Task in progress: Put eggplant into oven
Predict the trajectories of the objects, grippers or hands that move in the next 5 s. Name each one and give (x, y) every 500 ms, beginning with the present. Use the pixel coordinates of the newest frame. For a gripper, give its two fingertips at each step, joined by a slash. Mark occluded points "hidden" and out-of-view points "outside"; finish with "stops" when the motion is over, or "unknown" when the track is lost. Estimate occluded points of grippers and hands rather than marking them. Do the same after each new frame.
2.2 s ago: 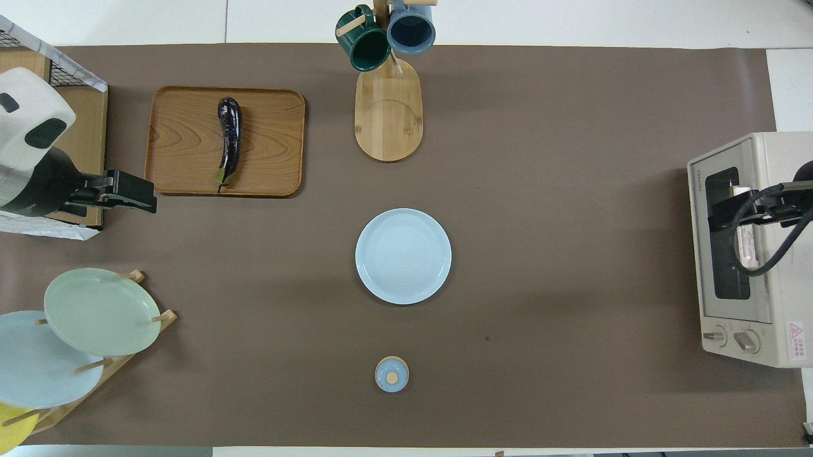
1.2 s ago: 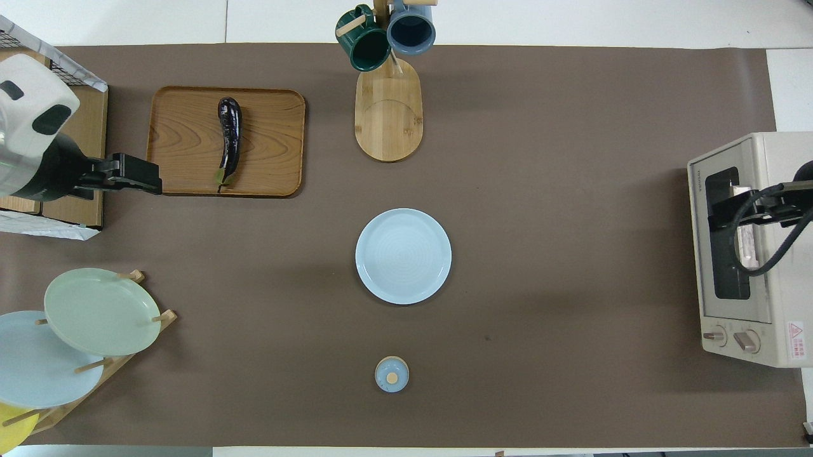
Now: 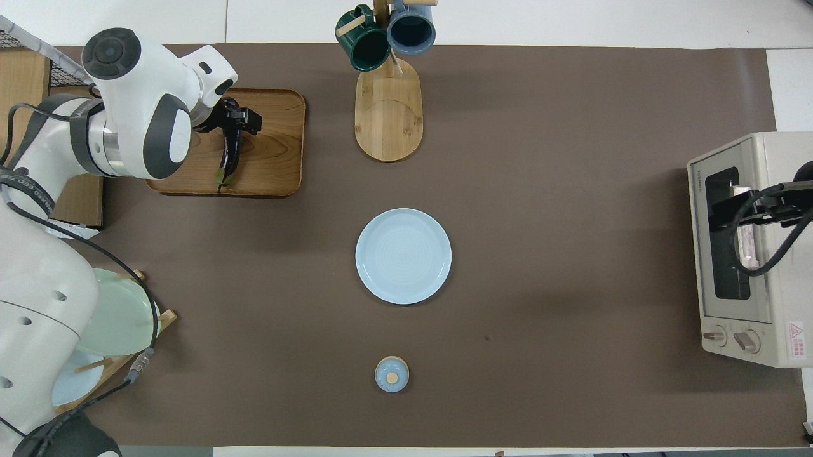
dark purple eggplant: (230, 141) (230, 141) (226, 144) (240, 169) (317, 225) (384, 261) (396, 258) (403, 258) (397, 256) stops
toaster oven door: (729, 232) (729, 232) (729, 232) (729, 232) (729, 232) (727, 232) (715, 232) (677, 236) (665, 238) (660, 239) (658, 240)
robot's left gripper: (251, 130)/(208, 128) (252, 136)/(213, 134) (240, 139)/(223, 138) (239, 155)/(220, 158) (339, 211)/(319, 213) (396, 242)/(377, 244) (406, 243)/(389, 244) (413, 239)/(378, 243) (353, 203)/(304, 211) (215, 181)/(160, 185) (171, 220)/(109, 222)
robot's right gripper: (783, 219)/(716, 223) (796, 205)/(752, 205) (751, 199)/(750, 199) (729, 208)/(729, 208) (747, 215)/(746, 215) (746, 220)/(746, 220) (719, 221)/(718, 221) (643, 227)/(643, 227) (621, 230)/(620, 230) (608, 234)/(607, 234) (573, 234)/(573, 234)

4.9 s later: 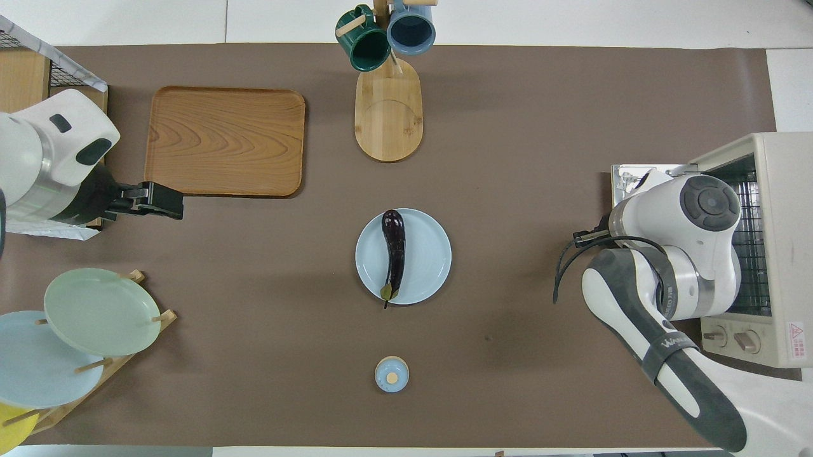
dark purple eggplant: (395, 255) (396, 255) (396, 255) hidden (396, 255) (397, 255) (404, 254) (422, 250) hidden hidden hidden
light blue plate: (403, 256) (403, 256) (403, 256) (403, 256) (403, 256) (403, 256) (410, 256) (426, 254) hidden hidden (732, 235)
robot's left gripper: (177, 210)/(116, 212) (169, 217)/(105, 218) (157, 218)/(90, 218) (157, 216)/(91, 216) (155, 214)/(89, 215) (153, 214)/(87, 215) (150, 213)/(83, 215) stops
robot's right gripper: (590, 239)/(590, 239) (545, 226)/(524, 229) (479, 223)/(429, 224) (397, 245)/(349, 243) (375, 255)/(346, 255) (372, 263)/(353, 263) (366, 262)/(361, 262) (396, 250)/(395, 250) (529, 209)/(527, 209) (648, 237)/(646, 237) (694, 244)/(692, 245)

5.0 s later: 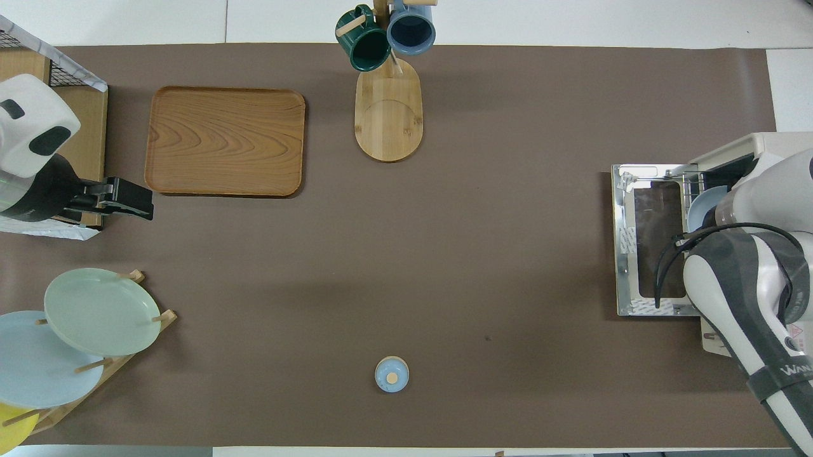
dark purple eggplant: hidden (725, 229) (715, 231) hidden hidden (709, 232) (709, 232) hidden hidden hidden hidden
light blue plate: (732, 235) (729, 236) (723, 237) hidden (720, 237) (720, 237) (720, 237) (720, 237) hidden (766, 235) (766, 235)
toaster oven door: (658, 240) (658, 240) (658, 240) (658, 240) (658, 240) (658, 240) (660, 239) (677, 236) (712, 232) (729, 232) (729, 232)
robot's right gripper: (693, 244)/(692, 244) (691, 248)/(690, 248) (685, 243)/(670, 247) (617, 235)/(617, 236) (605, 247)/(605, 247) (605, 251)/(604, 251) (608, 251)/(607, 251) (636, 239)/(635, 240) (726, 224)/(725, 224) (734, 199)/(734, 199) (743, 200)/(728, 203)

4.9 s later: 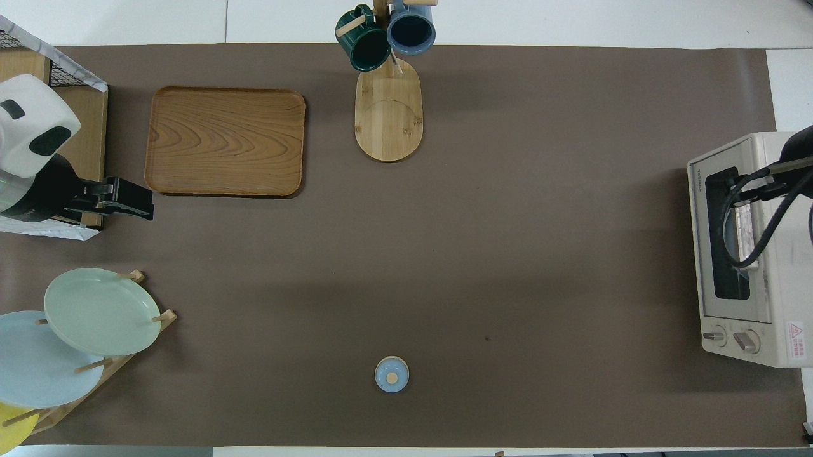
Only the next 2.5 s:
robot's right gripper: (736, 198)/(734, 198) (772, 199)/(719, 206) (795, 200)/(725, 209) (798, 210)/(728, 218) stops

